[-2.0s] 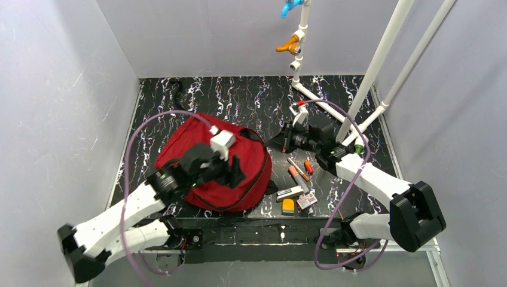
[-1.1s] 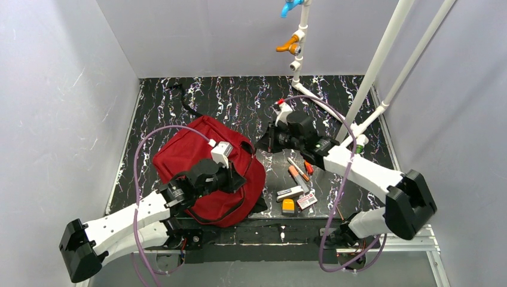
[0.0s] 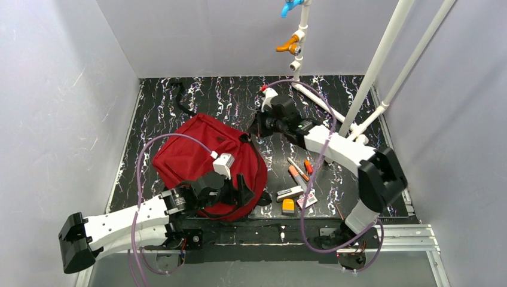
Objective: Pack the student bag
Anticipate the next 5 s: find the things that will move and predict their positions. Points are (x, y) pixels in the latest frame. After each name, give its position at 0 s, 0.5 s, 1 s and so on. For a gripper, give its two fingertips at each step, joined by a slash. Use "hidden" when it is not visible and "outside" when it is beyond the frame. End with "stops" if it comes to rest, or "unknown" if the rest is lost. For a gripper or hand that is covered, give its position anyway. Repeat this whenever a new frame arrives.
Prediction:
left gripper: (244, 178)/(246, 202) (226, 132)/(240, 154) (241, 124)/(245, 147) (255, 137)/(252, 147) (254, 146)/(248, 151) (246, 140)/(240, 144) (238, 129)/(232, 132) (221, 121)/(219, 142) (224, 128)/(224, 152) (223, 142)/(231, 163) (209, 137)/(224, 160)
right gripper: (248, 131)/(251, 135) (255, 127)/(260, 151) (261, 147)/(264, 158) (264, 155)/(267, 161) (265, 156)/(268, 161) (266, 155)/(269, 160) (267, 154)/(271, 159) (265, 145)/(269, 150) (265, 144)/(269, 150) (258, 135)/(263, 151) (237, 118)/(243, 136)

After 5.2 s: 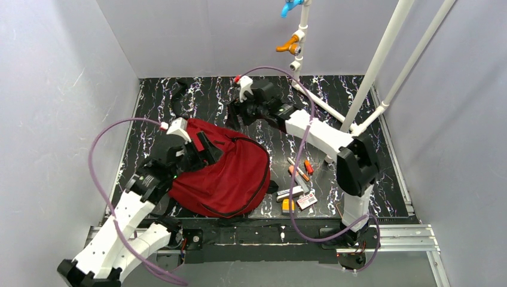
left gripper: (203, 133)/(220, 157) (192, 155)/(209, 175) (203, 172)/(210, 185) (215, 182)/(211, 189) (216, 183)/(211, 189) (219, 183)/(213, 190) (210, 170)/(217, 184) (201, 142)/(212, 157) (206, 143)/(201, 148) (208, 144)/(202, 149) (212, 138)/(206, 144)
right gripper: (229, 112)/(234, 129) (218, 134)/(224, 144) (221, 136)/(226, 140) (219, 131)/(224, 137) (212, 129)/(220, 141) (206, 129)/(219, 141) (208, 129)/(219, 137) (212, 133)/(222, 141) (221, 143)/(226, 148) (221, 157)/(226, 162) (224, 159)/(228, 163)

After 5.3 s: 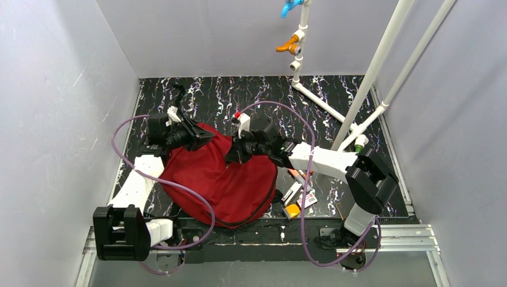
red backpack: (219, 176) (218, 178) (218, 178) (217, 177) (213, 173) (204, 167) (199, 165) (195, 163) (196, 163) (198, 163) (200, 164)
left gripper: (215, 134)/(208, 141) (228, 142)/(222, 148) (224, 139)/(219, 144) (210, 128)/(214, 140) (197, 129)/(212, 150) (195, 135)/(212, 157) (197, 132)/(213, 155) (209, 143)/(219, 163) (201, 129)/(213, 150) (176, 129)/(193, 154) (174, 134)/(191, 160)
right gripper: (226, 159)/(230, 163) (222, 162)/(227, 168) (214, 180)/(220, 193) (224, 174)/(228, 193) (233, 166)/(235, 185) (217, 159)/(221, 171) (230, 139)/(234, 163) (237, 143)/(241, 167) (237, 138)/(237, 162) (204, 131)/(204, 155) (204, 143)/(208, 164)

